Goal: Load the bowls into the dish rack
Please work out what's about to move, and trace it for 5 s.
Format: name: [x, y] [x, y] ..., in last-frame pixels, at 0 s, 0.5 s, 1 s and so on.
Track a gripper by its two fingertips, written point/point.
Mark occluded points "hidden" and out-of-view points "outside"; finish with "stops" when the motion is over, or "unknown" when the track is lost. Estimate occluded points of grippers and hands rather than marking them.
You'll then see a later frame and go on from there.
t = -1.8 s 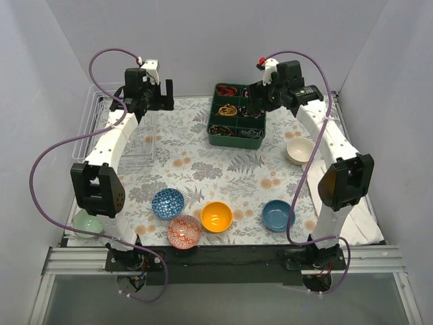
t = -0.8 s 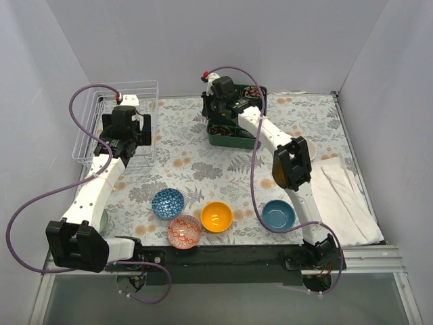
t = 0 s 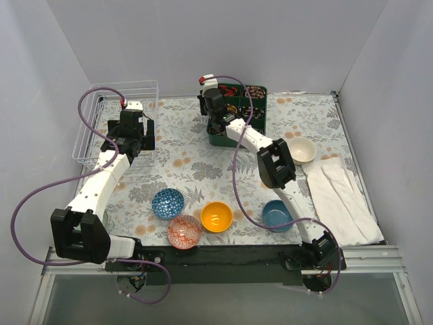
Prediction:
green compartment tray: [237, 116] [244, 117] [262, 119] [269, 121] [270, 121] [270, 121] [271, 119] [272, 116] [273, 115] [277, 115] [298, 113]
robot's right gripper: [205, 102]/[205, 102] [220, 102]/[220, 102] [239, 102]/[239, 102] [246, 105]/[246, 105] [242, 125]/[242, 125] [255, 145]/[255, 145] [275, 144]/[275, 144] [273, 143]/[273, 143] [234, 116]/[234, 116] [237, 118]/[237, 118] [254, 106]/[254, 106]

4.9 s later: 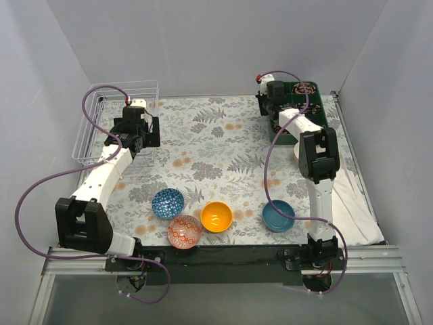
green compartment tray: [297, 113] [305, 111] [311, 110] stops
white wire dish rack: [118, 125] [118, 125] [118, 125] [119, 125] [128, 125] [175, 122] [194, 120] stops
robot's left gripper: [127, 141]/[153, 140] [126, 127]/[152, 127] [130, 118]/[153, 121] [145, 129]/[157, 130] [159, 133]/[160, 133] [207, 131]/[208, 131] [227, 129]/[247, 136] [171, 95]/[195, 101] [143, 114]/[164, 116] [143, 125]/[160, 127] [157, 126]/[158, 126]
robot's right gripper: [264, 108]/[264, 108] [271, 116]/[271, 116] [247, 103]/[259, 96] [253, 113]/[265, 106] [257, 119]/[269, 113] [274, 119]/[287, 113] [273, 121]/[285, 116] [241, 126]/[254, 120] [224, 125]/[236, 121] [225, 126]/[236, 124] [229, 128]/[230, 127]

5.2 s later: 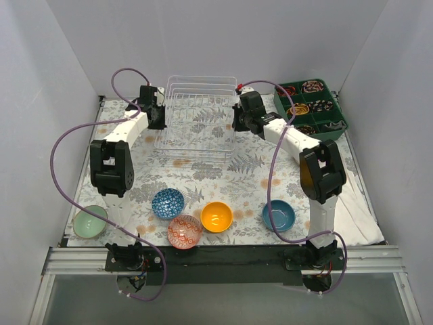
white wire dish rack: [198, 119] [204, 124] [221, 127] [233, 129] stops
robot's left gripper: [160, 128]/[162, 128] [168, 134]/[169, 134] [185, 139]/[186, 139] [193, 139]/[202, 140] [182, 130]/[199, 134] [182, 83]/[206, 92] [181, 82]/[205, 92] [157, 121]/[181, 134] [136, 166]/[160, 181] [131, 168]/[156, 180] [139, 165]/[164, 172]
robot's right gripper: [234, 126]/[234, 126] [242, 127]/[242, 127] [261, 130]/[261, 130] [271, 130]/[271, 130] [267, 126]/[275, 124] [274, 128]/[290, 123] [275, 148]/[295, 139] [277, 176]/[289, 158] [284, 177]/[291, 156] [291, 202]/[295, 181] [278, 228]/[276, 209]

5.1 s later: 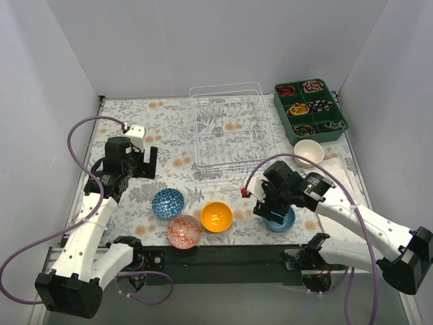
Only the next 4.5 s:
plain teal-blue bowl: [278, 215] [278, 215] [278, 215] [278, 215] [278, 215] [273, 198] [246, 133] [226, 122] [218, 128] [216, 127]
robot's left gripper: [126, 161]/[153, 165] [110, 151]/[138, 156] [111, 148]/[137, 155] [111, 147]/[138, 154] [110, 147]/[137, 154] [117, 140]/[144, 152] [142, 96]/[164, 103] [172, 124]/[189, 123] [169, 120]/[186, 120] [169, 119]/[186, 120]
robot's right gripper: [268, 219]/[271, 202] [260, 209]/[266, 194] [275, 231]/[278, 216] [274, 235]/[276, 221] [276, 232]/[276, 229] [275, 218]/[275, 218] [239, 152]/[239, 152] [225, 126]/[225, 125] [218, 126]/[218, 126] [217, 130]/[217, 130]

